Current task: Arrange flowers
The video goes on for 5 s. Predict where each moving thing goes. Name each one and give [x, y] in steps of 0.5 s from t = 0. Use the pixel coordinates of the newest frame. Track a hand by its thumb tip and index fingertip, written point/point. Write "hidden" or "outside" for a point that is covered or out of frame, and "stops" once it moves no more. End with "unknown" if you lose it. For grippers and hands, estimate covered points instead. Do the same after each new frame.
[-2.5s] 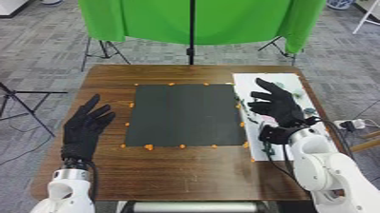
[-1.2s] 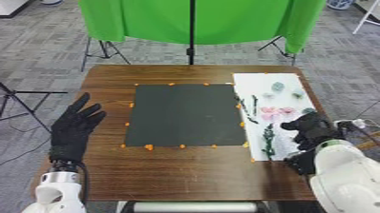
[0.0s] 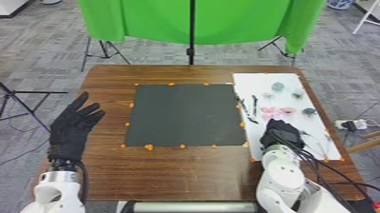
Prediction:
green leafy sprig: hidden hidden [232, 124] [189, 121] hidden hidden [156, 134] stops
left robot hand: [86, 93]/[98, 105] [83, 93]/[95, 105] [77, 91]/[90, 103] [75, 83]/[88, 96] [84, 71]/[97, 85] [90, 64]/[103, 78] [82, 75]/[95, 89] [74, 79]/[88, 93] [76, 81]/[90, 94] [76, 82]/[90, 95] [63, 89]/[79, 101]
right robot hand: [267, 131]/[272, 123] [266, 124]/[272, 114] [232, 111]/[238, 99] [179, 110]/[181, 98] [161, 118]/[162, 107] [144, 125]/[146, 114] [138, 128]/[149, 110] [151, 131]/[161, 115] [158, 137]/[161, 127] [157, 132]/[161, 120] [185, 117]/[197, 103]

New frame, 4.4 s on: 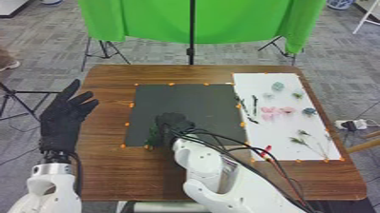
thin branching sprig with tufts: [312, 142] [312, 142] hidden [312, 142] [312, 143] [304, 126] [219, 122] [179, 128] [176, 127] [177, 131] [178, 133]
left robot hand: [78, 80]/[92, 93] [65, 86]/[81, 99] [52, 97]/[71, 109] [62, 96]/[79, 107] [62, 95]/[79, 107] [57, 95]/[75, 106] [55, 94]/[73, 106] [56, 91]/[75, 104] [63, 86]/[80, 100] [67, 86]/[83, 99] [66, 88]/[82, 101]
right robot hand: [156, 135]/[158, 124] [163, 118]/[176, 103] [270, 110]/[284, 101] [303, 130]/[322, 122] [312, 143]/[322, 134] [306, 127]/[315, 117] [221, 118]/[226, 106] [180, 122]/[183, 109] [176, 123]/[179, 112] [171, 126]/[174, 115] [166, 119]/[175, 105]

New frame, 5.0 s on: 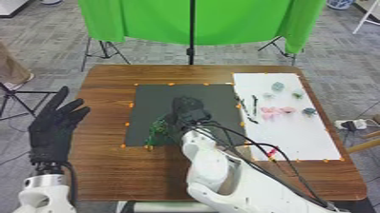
dark green forked twig: [248, 109] hidden hidden [248, 109] [248, 109] hidden hidden hidden hidden hidden [250, 88]
right robot hand: [166, 119]/[175, 105] [215, 103]/[228, 89] [233, 108]/[243, 97] [240, 104]/[247, 94] [244, 103]/[250, 93] [243, 93]/[253, 80] [240, 86]/[254, 73] [239, 92]/[251, 84] [238, 99]/[247, 94] [243, 102]/[247, 92] [244, 89]/[250, 75]

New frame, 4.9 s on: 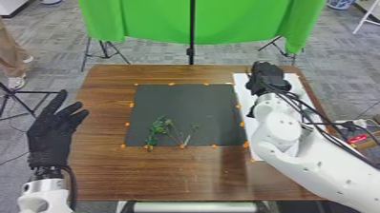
dark green forked twig: [254, 84] [236, 103] [218, 121] [210, 129] [211, 129] [211, 130] [211, 130] [211, 130] [211, 130] hidden [211, 130]
left robot hand: [64, 91]/[81, 105] [65, 92]/[81, 105] [66, 92]/[82, 105] [65, 91]/[82, 104] [64, 90]/[81, 103] [63, 88]/[80, 101] [63, 86]/[80, 99] [63, 87]/[79, 100] [62, 84]/[78, 97] [60, 65]/[77, 80] [62, 48]/[80, 65]
right robot hand: [247, 85]/[254, 70] [230, 103]/[234, 91] [213, 122]/[215, 112] [218, 125]/[221, 115] [237, 119]/[244, 106] [256, 112]/[266, 96] [259, 115]/[266, 102] [252, 105]/[257, 91] [227, 97]/[231, 84] [145, 104]/[144, 92] [124, 123]/[120, 113]

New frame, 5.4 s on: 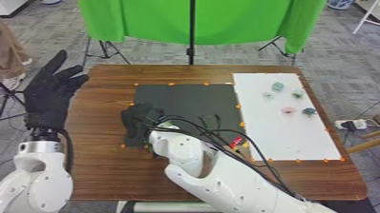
small pink flower: [287, 111] [287, 111] [287, 111] hidden [287, 111] hidden hidden hidden hidden hidden [159, 118]
left robot hand: [64, 51]/[81, 68] [65, 56]/[82, 72] [56, 73]/[74, 87] [57, 92]/[75, 104] [61, 91]/[79, 104] [64, 91]/[80, 103] [63, 91]/[79, 104] [64, 91]/[80, 104] [72, 83]/[87, 96] [78, 76]/[94, 90] [83, 74]/[97, 88]
right robot hand: [127, 127]/[123, 115] [126, 128]/[121, 109] [152, 105]/[152, 87] [237, 90]/[244, 77] [290, 105]/[303, 93] [287, 112]/[296, 100] [279, 109]/[285, 97] [236, 102]/[239, 90] [168, 102]/[166, 87] [151, 105]/[147, 91] [155, 108]/[151, 94]

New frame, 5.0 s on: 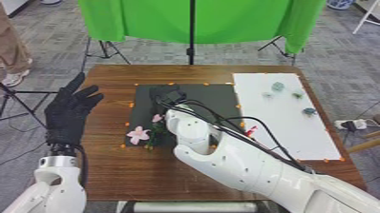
left robot hand: [83, 74]/[97, 88] [77, 85]/[92, 99] [75, 96]/[90, 108] [77, 98]/[92, 110] [78, 97]/[94, 109] [75, 96]/[90, 108] [75, 98]/[88, 110] [76, 98]/[88, 110] stops
right robot hand: [155, 108]/[151, 94] [159, 90]/[161, 74] [231, 83]/[243, 71] [288, 100]/[304, 89] [301, 111]/[312, 100] [291, 105]/[299, 94] [227, 107]/[231, 94] [176, 114]/[175, 100] [166, 122]/[164, 107] [164, 124]/[161, 108] [161, 125]/[157, 106]

